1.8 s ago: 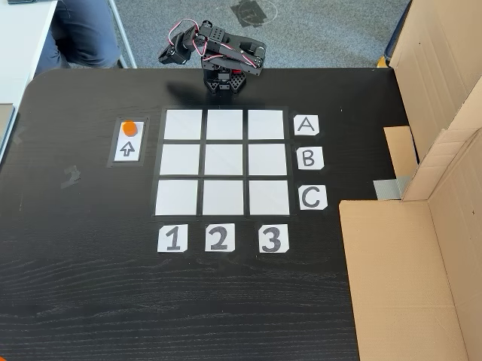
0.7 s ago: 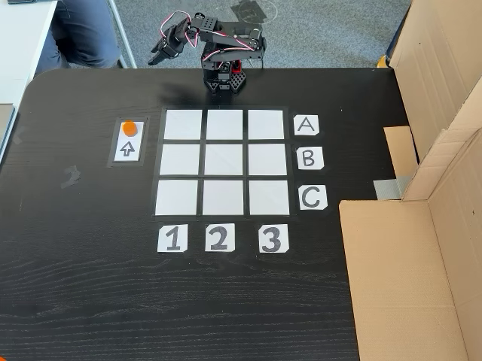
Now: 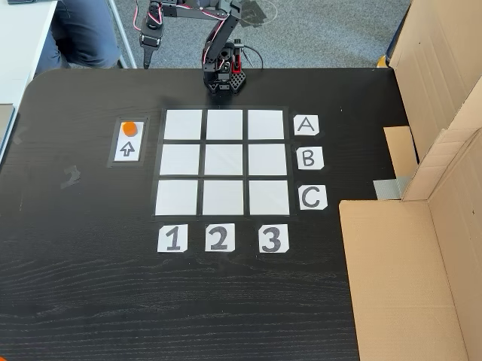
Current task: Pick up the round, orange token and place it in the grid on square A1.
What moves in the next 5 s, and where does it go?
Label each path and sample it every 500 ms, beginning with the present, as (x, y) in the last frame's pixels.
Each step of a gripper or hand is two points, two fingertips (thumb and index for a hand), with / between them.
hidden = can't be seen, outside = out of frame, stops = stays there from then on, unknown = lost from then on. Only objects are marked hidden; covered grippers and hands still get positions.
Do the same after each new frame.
round orange token: (130, 129) (130, 129) (130, 129) (130, 129) (130, 129) (129, 128) (128, 126) (123, 114) (129, 102) (155, 97) (177, 96)
gripper: (149, 57)/(146, 68) (133, 81)/(131, 95) (126, 102)/(124, 119) (128, 114)/(128, 132) (128, 121)/(128, 138) (131, 123)/(131, 140) (130, 124)/(130, 133) (122, 120)/(122, 128) (129, 93)/(130, 100) (160, 81)/(162, 88) (175, 95)/(179, 102)

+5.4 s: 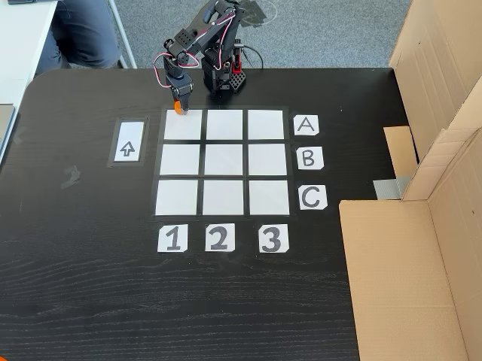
round orange token: (181, 108) (180, 114) (181, 116) stops
gripper: (179, 106)/(183, 112) (177, 113)/(182, 119) (179, 117)/(185, 123) (179, 118)/(185, 124) (178, 116)/(189, 131) (149, 102)/(157, 118) (142, 75)/(145, 86) (156, 62)/(155, 71) (168, 67)/(166, 71) (166, 67)/(165, 70) (164, 64)/(164, 64)

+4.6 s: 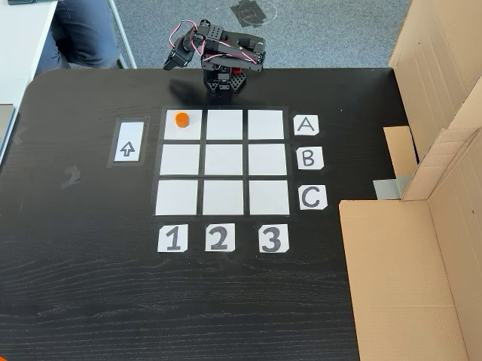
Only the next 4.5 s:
human hand: outside outside outside outside outside outside (81, 32)/(75, 35) (77, 32)/(72, 36) (73, 32)/(69, 36) (69, 32)/(65, 37)

